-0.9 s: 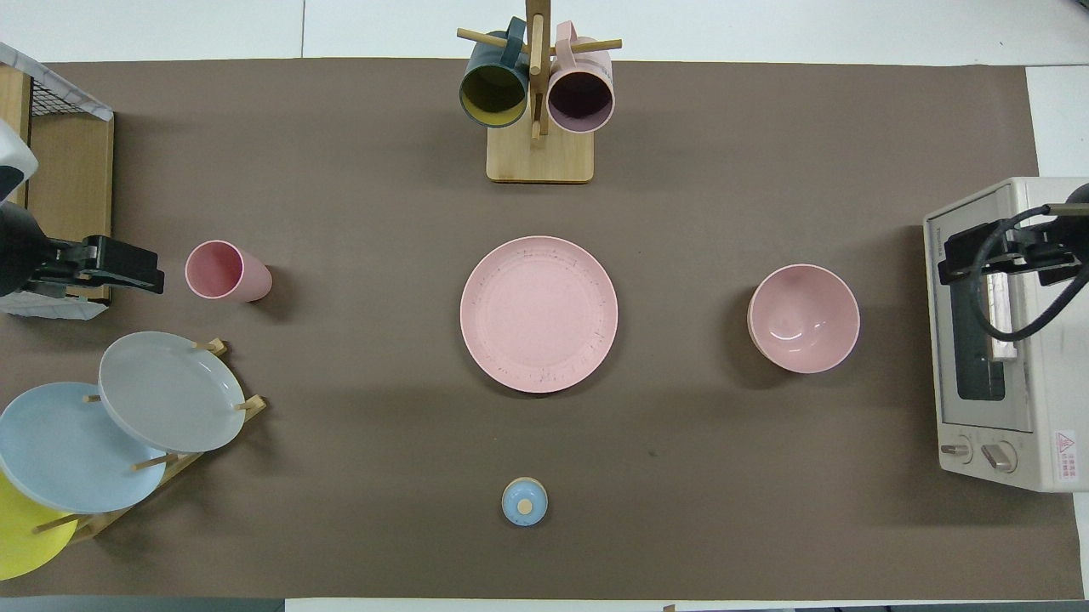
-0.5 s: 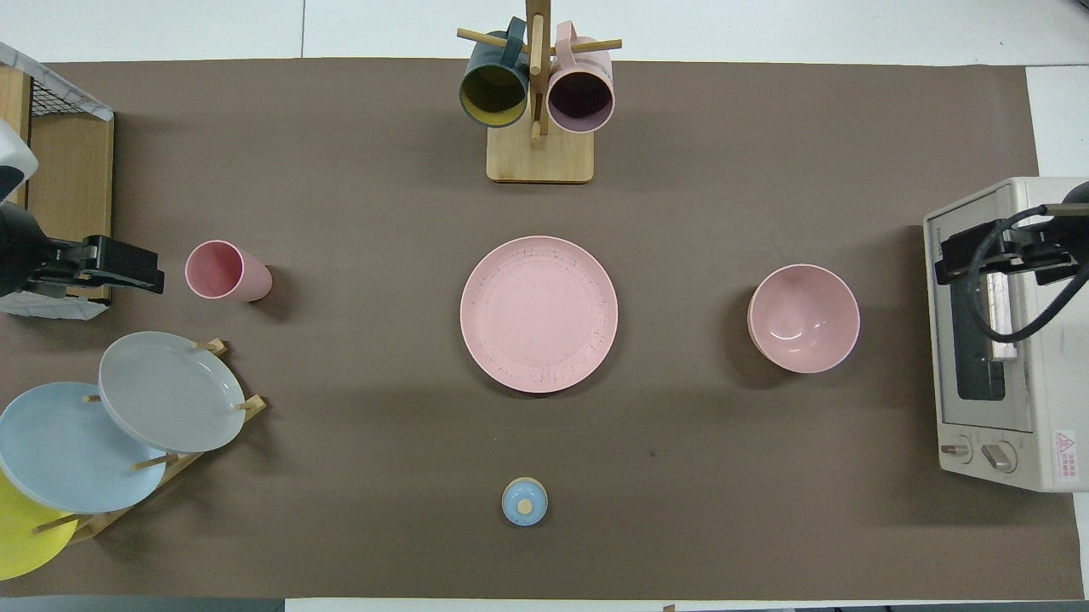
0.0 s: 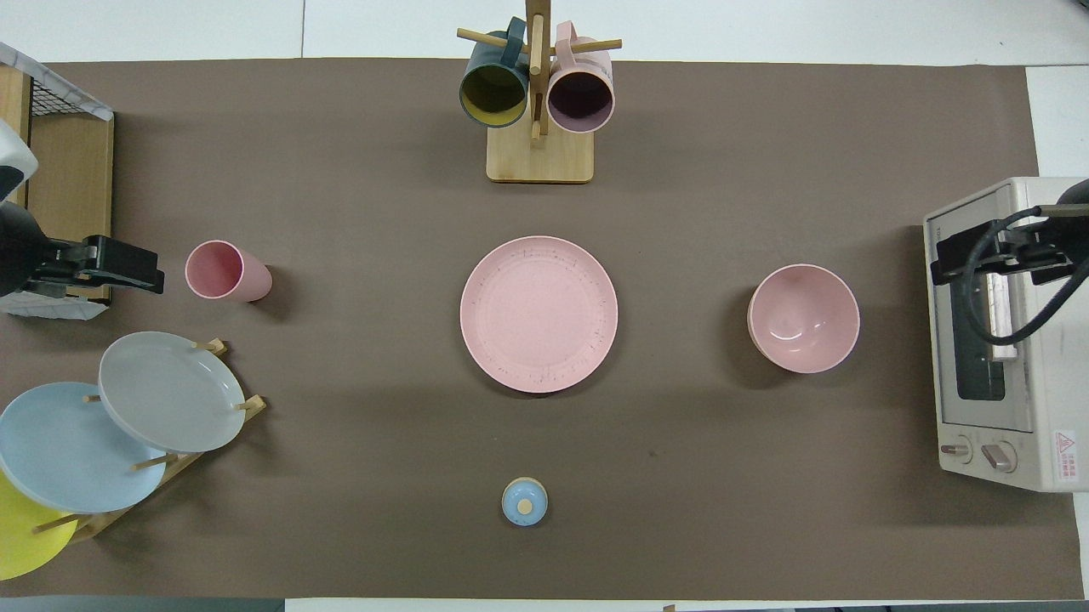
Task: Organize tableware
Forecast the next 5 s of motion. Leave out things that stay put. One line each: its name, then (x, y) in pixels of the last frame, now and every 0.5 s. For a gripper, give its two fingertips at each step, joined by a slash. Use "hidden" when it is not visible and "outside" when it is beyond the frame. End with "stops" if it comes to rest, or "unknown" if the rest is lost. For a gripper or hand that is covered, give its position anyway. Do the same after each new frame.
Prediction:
pink bowl: (803, 318) (803, 318) (803, 318) hidden hidden hidden (550, 284) (545, 291) hidden hidden (543, 294)
robot's left gripper: (151, 280)/(57, 285) (151, 280)/(57, 285) (151, 280)/(57, 285) (151, 280)/(57, 285) (151, 280)/(57, 285) (151, 281)/(58, 285) (151, 281)/(57, 285) (147, 278)/(54, 283) (225, 259)/(150, 264) (258, 255)/(192, 259) (267, 262)/(215, 267)
robot's right gripper: (998, 260)/(906, 265) (821, 272)/(750, 279) (785, 307)/(722, 312) (771, 322)/(731, 326) (752, 328)/(744, 329) (673, 296)/(670, 297) (507, 284)/(504, 284) (503, 300)/(500, 300) (531, 281)/(497, 282) (742, 220)/(664, 221) (983, 257)/(883, 258)

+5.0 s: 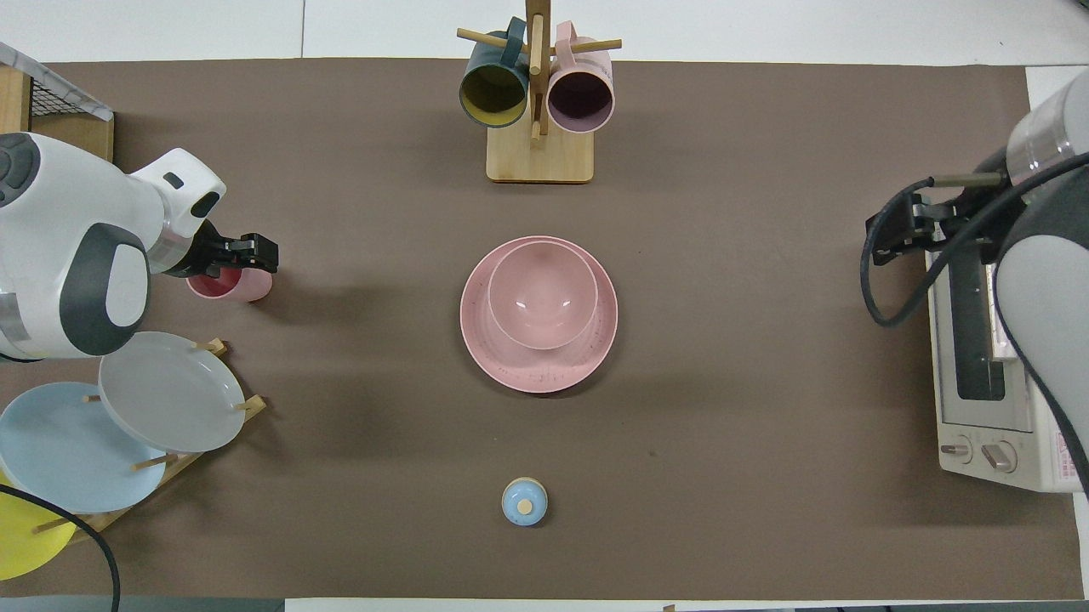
pink cup: (226, 272) (233, 271) (341, 260) hidden hidden hidden hidden (543, 294) stops
robot's left gripper: (268, 262)/(212, 267) (248, 266)/(245, 266) (343, 235)/(339, 235) (539, 287)/(535, 288) (562, 291)/(559, 293) (564, 285)/(561, 286) (564, 285)/(553, 289) (577, 263)/(516, 287) (370, 215)/(286, 240) (164, 264)/(75, 275) (133, 294)/(38, 307)
robot's right gripper: (980, 251)/(880, 252) (1013, 286)/(924, 291) (1009, 287)/(918, 292) (1002, 289)/(909, 296) (1012, 289)/(920, 294) (1029, 286)/(935, 290) (1040, 285)/(942, 290) (1022, 288)/(929, 291) (1024, 283)/(930, 287) (1033, 282)/(938, 286) (1037, 282)/(941, 285)

